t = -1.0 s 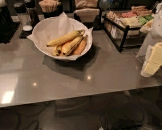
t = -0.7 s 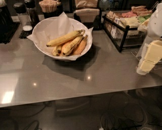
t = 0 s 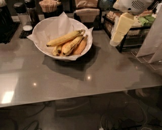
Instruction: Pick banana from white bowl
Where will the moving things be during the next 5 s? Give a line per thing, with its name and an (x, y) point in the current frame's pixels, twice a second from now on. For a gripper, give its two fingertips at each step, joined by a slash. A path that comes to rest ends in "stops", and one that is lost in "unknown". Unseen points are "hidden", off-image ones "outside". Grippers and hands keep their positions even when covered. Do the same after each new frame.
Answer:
robot gripper with yellow fingers: (113, 44)/(114, 7) (111, 44)/(112, 7) (108, 40)/(107, 5) (105, 36)/(102, 3) (102, 35)/(98, 3) (98, 34)/(94, 2) (93, 36)/(87, 5) (86, 38)/(79, 10) (79, 40)/(71, 14) (77, 40)/(70, 16) (75, 40)/(69, 18)

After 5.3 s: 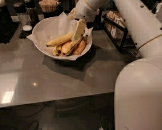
long yellow banana: (65, 39) (65, 39) (65, 39) (65, 39) (65, 39) (65, 39) (64, 38) (64, 36) (68, 35) (74, 34) (81, 34)
robot gripper with yellow fingers: (74, 40)/(68, 19) (73, 42)/(68, 20) (71, 39)/(66, 19) (68, 37)/(63, 19) (66, 41)/(61, 24) (64, 44)/(58, 29) (63, 43)/(58, 31) (61, 40)/(59, 32) (65, 38)/(63, 31) (71, 37)/(69, 29) (76, 36)/(75, 27)

